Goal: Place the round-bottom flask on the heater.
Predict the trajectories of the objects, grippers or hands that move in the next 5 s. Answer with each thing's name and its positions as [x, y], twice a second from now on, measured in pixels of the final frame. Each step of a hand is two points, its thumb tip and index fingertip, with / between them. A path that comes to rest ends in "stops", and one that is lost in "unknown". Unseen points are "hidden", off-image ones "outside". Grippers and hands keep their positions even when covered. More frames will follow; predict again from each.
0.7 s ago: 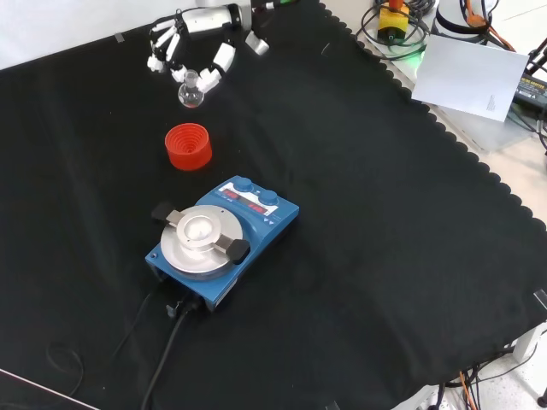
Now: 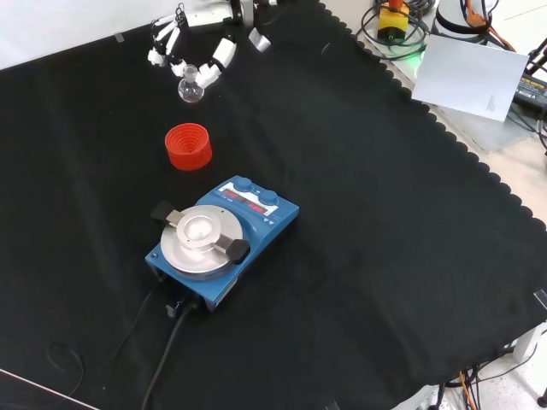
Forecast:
clear glass round-bottom flask: [191, 86] [187, 102] [184, 122] [188, 146] [193, 164] [195, 181] [198, 198] [196, 207] [195, 212] [196, 215] [197, 218]
white five-fingered robot hand: [199, 81]/[182, 73] [197, 97]/[178, 88] [195, 116]/[174, 108] [200, 139]/[177, 132] [205, 157]/[181, 152] [207, 174]/[183, 170] [211, 190]/[186, 188] [208, 199]/[184, 197] [205, 202]/[182, 201] [206, 205]/[183, 205] [208, 208]/[184, 208]

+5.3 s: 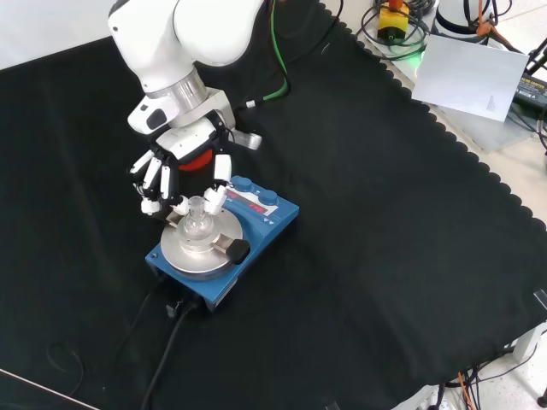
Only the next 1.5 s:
white five-fingered robot hand: [209, 209]/[185, 209] [211, 207]/[176, 209] [214, 204]/[168, 209] [216, 202]/[162, 209]

